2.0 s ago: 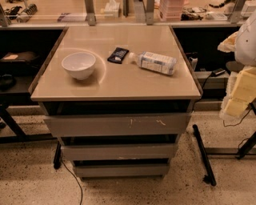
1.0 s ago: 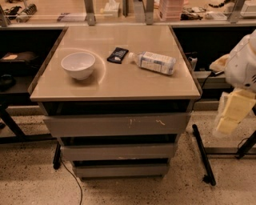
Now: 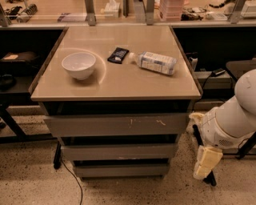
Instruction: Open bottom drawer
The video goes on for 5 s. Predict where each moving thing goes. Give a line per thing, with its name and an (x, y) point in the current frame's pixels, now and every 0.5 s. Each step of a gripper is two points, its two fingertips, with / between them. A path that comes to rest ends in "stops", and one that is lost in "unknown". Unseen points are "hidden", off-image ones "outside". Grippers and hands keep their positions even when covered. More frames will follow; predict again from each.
robot gripper: (190, 116)/(198, 177) (185, 122)/(191, 180) (175, 130)/(181, 185) (162, 140)/(169, 189) (158, 146)/(166, 192) (159, 150)/(166, 194) (159, 156)/(165, 197) (159, 164)/(163, 201) (160, 167)/(163, 203) (159, 166)/(161, 203) (158, 165)/(160, 201)

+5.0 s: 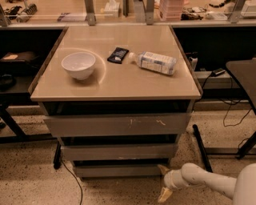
robot gripper: (158, 165)/(160, 201) (159, 164)/(159, 201) (161, 164)/(160, 201) (157, 160)/(155, 193) (152, 156)/(150, 184) (153, 157)/(152, 185) (155, 158)/(154, 189) (156, 159)/(154, 188) (155, 160)/(152, 181) (154, 164)/(152, 178) (153, 168)/(152, 179)

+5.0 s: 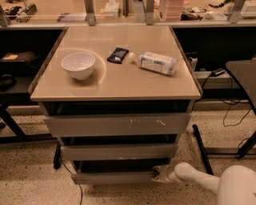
gray drawer: (120, 172) (120, 173) (120, 173) (120, 174) (120, 175) (120, 178) (120, 180) (120, 179) (120, 179) (120, 180) (120, 182)
robot gripper: (153, 168)/(152, 179) (153, 169)/(152, 181) (154, 169)/(152, 181) (155, 170)/(154, 183) (157, 171)/(156, 185) (157, 179)/(157, 190) (158, 182)/(158, 193) (158, 180)/(157, 192) (157, 179)/(157, 193) (157, 180)/(157, 195) (158, 185)/(158, 197)

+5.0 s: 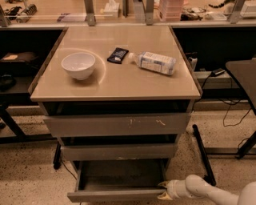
robot gripper: (158, 185)/(158, 197) (159, 187)/(158, 200) (159, 189)/(159, 202) (159, 189)/(158, 202) (158, 189)/(158, 203) (159, 188)/(159, 203) (158, 195)/(158, 203) (159, 195)/(159, 203) (159, 195)/(159, 203) (159, 194)/(159, 203) (159, 191)/(160, 203)

